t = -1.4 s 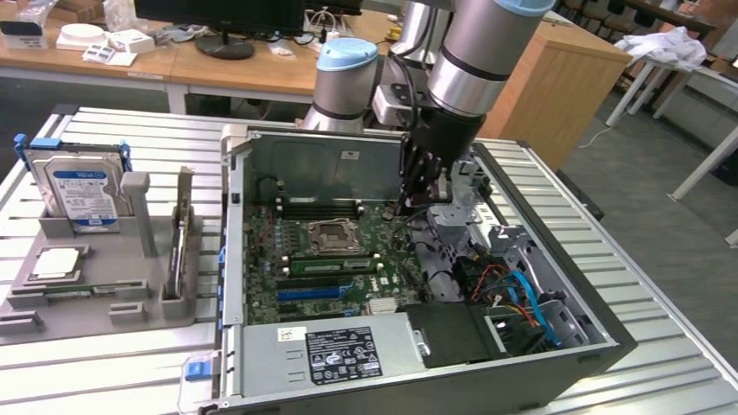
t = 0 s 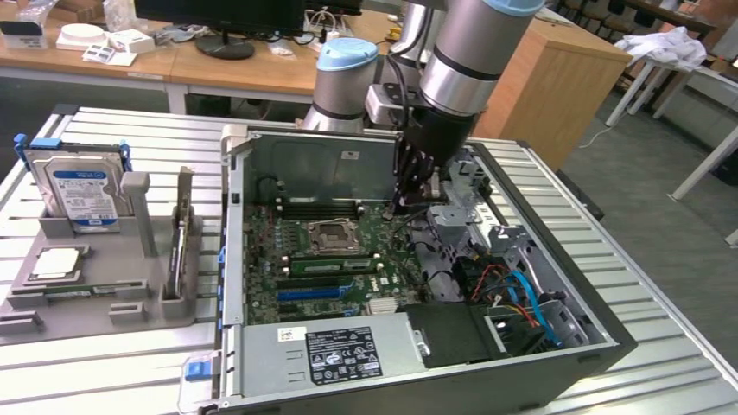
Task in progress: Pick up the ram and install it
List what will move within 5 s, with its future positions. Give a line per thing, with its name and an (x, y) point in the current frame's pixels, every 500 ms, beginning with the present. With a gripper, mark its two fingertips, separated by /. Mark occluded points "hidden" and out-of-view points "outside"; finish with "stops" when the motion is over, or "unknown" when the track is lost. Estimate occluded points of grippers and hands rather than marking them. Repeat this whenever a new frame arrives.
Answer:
gripper: (396, 212)/(397, 212) (396, 212)/(396, 212) (395, 212)/(396, 212) (394, 216)/(394, 216) (393, 219)/(393, 219) (392, 221)/(392, 221) (392, 222)/(392, 223) stops

